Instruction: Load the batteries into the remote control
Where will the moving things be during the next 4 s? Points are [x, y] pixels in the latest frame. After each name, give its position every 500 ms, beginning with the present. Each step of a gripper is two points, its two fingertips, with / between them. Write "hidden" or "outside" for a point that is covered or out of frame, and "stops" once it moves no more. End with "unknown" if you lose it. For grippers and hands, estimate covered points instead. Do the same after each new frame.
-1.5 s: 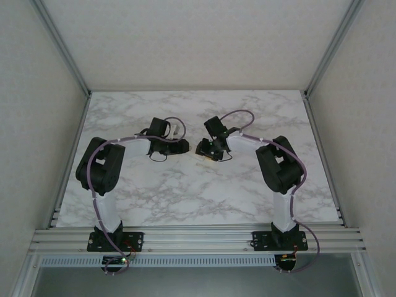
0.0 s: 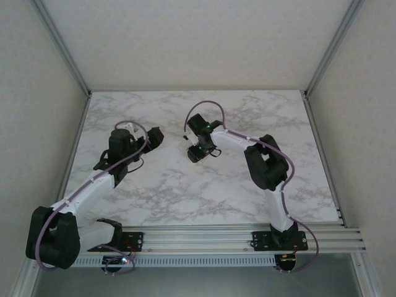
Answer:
white remote control: [191, 152] [182, 152] [173, 151] [174, 148] [184, 151] [184, 148] stops
robot's left gripper: [145, 141]/[160, 132] [161, 136]/[168, 129] [168, 140]/[171, 138] [171, 138]/[174, 137] [182, 143]/[185, 143] [179, 137]/[190, 138] [148, 118]/[173, 113] [97, 157]/[120, 148] [101, 148]/[122, 141]
robot's right gripper: [194, 158]/[201, 153] [174, 150]/[181, 148] [167, 155]/[177, 153] [190, 143]/[205, 143] [210, 151]/[226, 152] [211, 154]/[227, 154] [261, 146]/[283, 152] [262, 150]/[283, 154] [260, 145]/[281, 147]

